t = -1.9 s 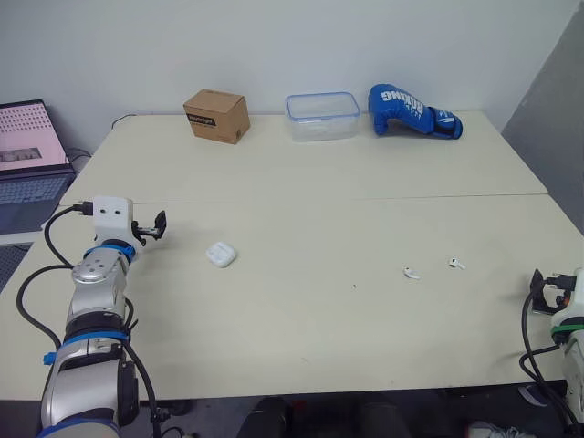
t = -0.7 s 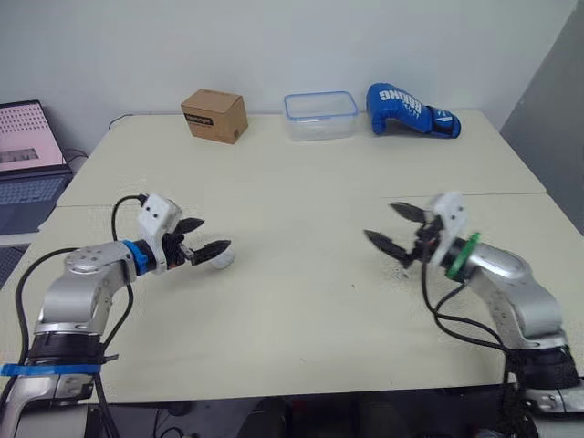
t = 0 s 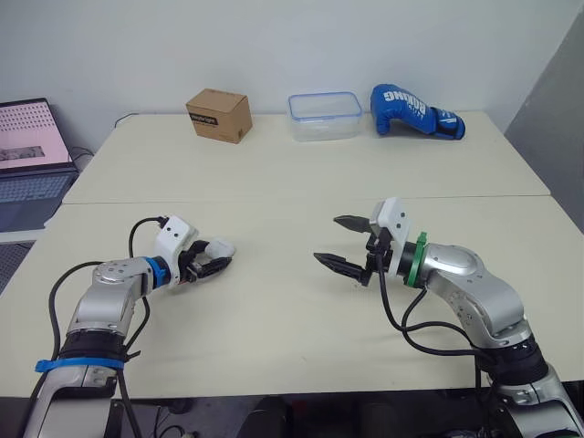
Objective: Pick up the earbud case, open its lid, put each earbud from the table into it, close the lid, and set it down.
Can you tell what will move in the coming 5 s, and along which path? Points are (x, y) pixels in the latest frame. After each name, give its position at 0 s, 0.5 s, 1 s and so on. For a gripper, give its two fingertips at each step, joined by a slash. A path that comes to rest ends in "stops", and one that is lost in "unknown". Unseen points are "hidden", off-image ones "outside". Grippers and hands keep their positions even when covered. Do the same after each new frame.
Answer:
white earbud case: (220, 249) (256, 236) (291, 222) (319, 215) (334, 216) (343, 219) (326, 224) (324, 219) (319, 214) (318, 216) (314, 190)
left gripper: (232, 259)/(210, 242) (262, 250)/(251, 225) (292, 240)/(292, 208) (312, 232)/(317, 197) (315, 225)/(317, 193) (319, 222)/(318, 195) (323, 232)/(325, 213) (325, 228)/(323, 213) (324, 227)/(317, 212) (323, 233)/(316, 217) (322, 205)/(311, 194)
right gripper: (313, 254)/(333, 219) (309, 244)/(327, 217) (305, 234)/(320, 215) (310, 228)/(323, 215) (328, 228)/(339, 216) (340, 230)/(349, 217) (326, 236)/(335, 220) (324, 235)/(333, 213) (322, 226)/(345, 199) (332, 197)/(359, 179) (369, 249)/(392, 228)

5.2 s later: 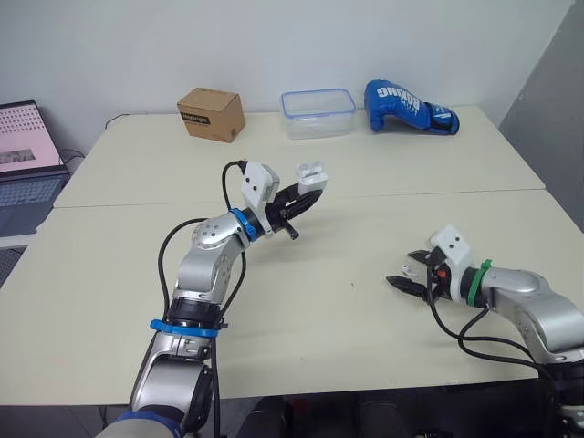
white earbud case: (311, 177) (306, 178) (306, 188) (307, 199) (312, 202) (329, 194) (335, 178) (333, 178) (328, 180) (323, 181) (310, 189)
white earbud: (409, 271) (407, 272) (464, 304) (521, 337) (470, 290) (374, 199) (338, 165) (341, 187) (358, 231) (374, 275) (390, 297)
left gripper: (322, 190)/(308, 182) (317, 191)/(303, 183) (317, 201)/(303, 193) (317, 212)/(303, 203) (323, 215)/(309, 206) (341, 206)/(326, 198) (348, 190)/(333, 183) (345, 191)/(330, 183) (340, 192)/(324, 184) (335, 192)/(319, 185) (321, 200)/(305, 193)
right gripper: (386, 278)/(407, 254) (397, 276)/(404, 266) (457, 310)/(461, 294) (517, 344)/(518, 322) (465, 297)/(468, 285) (368, 202)/(375, 195) (331, 166)/(340, 162) (333, 170)/(344, 166) (344, 168)/(358, 164) (356, 166)/(373, 163) (371, 188)/(390, 181)

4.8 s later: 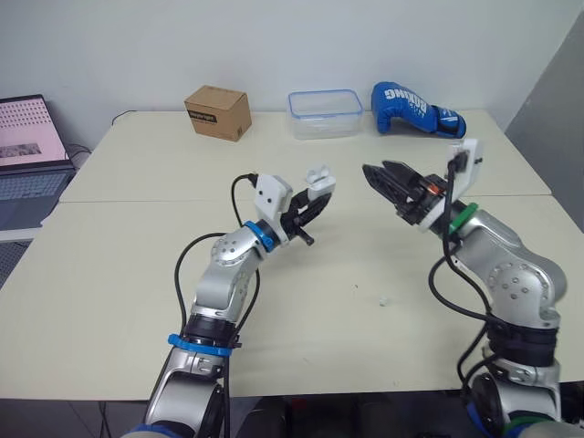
white earbud case: (320, 183) (294, 200) (267, 217) (268, 217) (273, 219) (277, 218) (280, 218) stops
white earbud: (384, 301) (398, 291) (412, 281) (415, 279) hidden hidden hidden (478, 331) (483, 332) (489, 334) (490, 335)
left gripper: (331, 193)/(316, 186) (305, 210)/(290, 203) (278, 227)/(263, 220) (279, 228)/(264, 221) (284, 230)/(269, 223) (289, 229)/(274, 222) (292, 229)/(276, 221) stops
right gripper: (362, 165)/(382, 162) (383, 221)/(402, 209) (404, 277)/(421, 257) (404, 294)/(415, 269) (412, 283)/(415, 275) (463, 329)/(466, 321) (468, 329)/(477, 317) (474, 329)/(488, 313) (482, 327)/(499, 310) (484, 328)/(499, 311) (478, 329)/(487, 315)

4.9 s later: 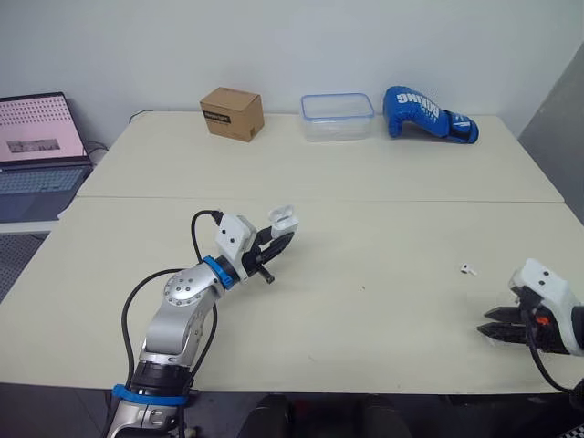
white earbud case: (283, 221) (282, 221) (282, 222) (282, 223) (283, 224) (283, 225) (288, 220) (316, 196) (326, 189) (337, 181) (338, 181)
white earbud: (490, 336) (492, 334) (494, 331) (495, 330) (495, 330) (494, 330) (473, 297) (394, 178) (368, 174) (341, 170) (338, 176)
left gripper: (294, 233)/(279, 224) (293, 233)/(279, 225) (293, 233)/(278, 225) (293, 233)/(278, 226) (294, 235)/(279, 227) (293, 236)/(279, 228) (298, 232)/(283, 224) (326, 208)/(312, 201) (338, 201)/(323, 193) (349, 193)/(334, 185) (351, 192)/(334, 185)
right gripper: (476, 328)/(484, 315) (486, 333)/(499, 317) (496, 337)/(514, 320) (502, 339)/(516, 317) (501, 341)/(506, 313) (487, 341)/(489, 317) (467, 303)/(469, 293) (387, 181)/(395, 175) (360, 176)/(369, 172) (333, 171)/(342, 168) (341, 168)/(350, 168)

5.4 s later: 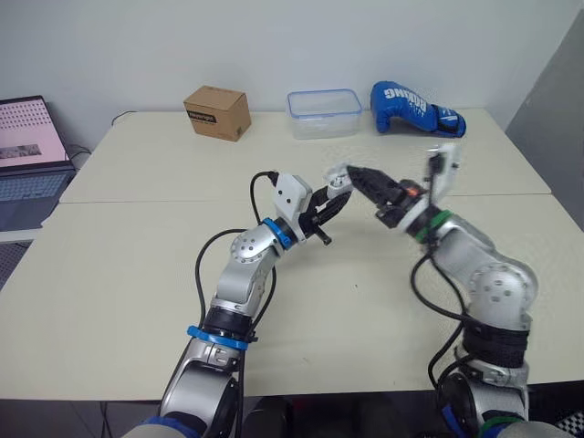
white earbud case: (339, 181) (335, 187) (332, 193) (332, 196) (332, 198) (335, 200) (340, 202) (344, 200) (349, 193) stops
white earbud: (336, 182) (332, 188) (328, 195) (328, 198) (328, 200) (332, 201) (335, 202) (340, 200) (345, 193) stops
white earbud: hidden hidden (457, 264) (480, 292) (504, 319) (466, 277) (414, 217) (377, 180) (362, 178) (364, 184) (358, 191)
left gripper: (351, 192)/(335, 184) (347, 198)/(331, 191) (342, 205)/(327, 197) (343, 208)/(327, 200) (343, 211)/(327, 203) (347, 212)/(331, 204) (351, 213)/(335, 206) (356, 211)/(340, 204) (361, 205)/(345, 197) stops
right gripper: (347, 166)/(356, 168) (398, 217)/(408, 211) (450, 268)/(461, 255) (474, 296)/(481, 284) (498, 325)/(501, 314) (460, 282)/(464, 273) (406, 221)/(413, 213) (368, 183)/(377, 177) (355, 181)/(364, 175) (358, 185)/(367, 180) (369, 212)/(385, 201)

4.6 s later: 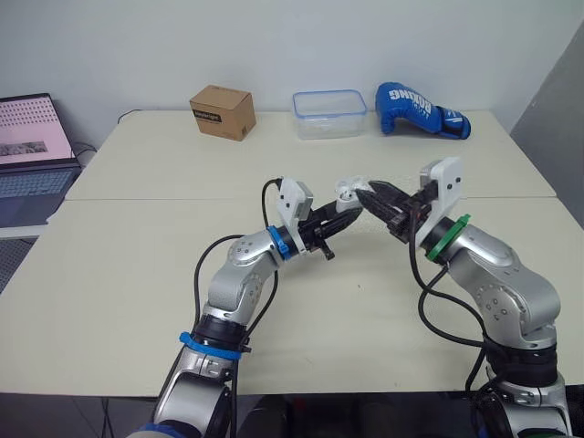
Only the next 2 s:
white earbud case: (351, 193) (350, 193) (370, 235) (355, 244) (341, 252)
white earbud: (346, 194) (346, 193) (364, 236) hidden hidden
white earbud: (359, 191) (358, 192) (378, 237) hidden hidden
left gripper: (363, 207)/(347, 199) (362, 206)/(346, 198) (378, 255)/(364, 238) (364, 258)/(353, 247) (349, 261)/(342, 256)
right gripper: (355, 190)/(369, 182) (372, 217)/(390, 206) (363, 203)/(368, 200) (367, 240)/(381, 221) (371, 277)/(393, 243)

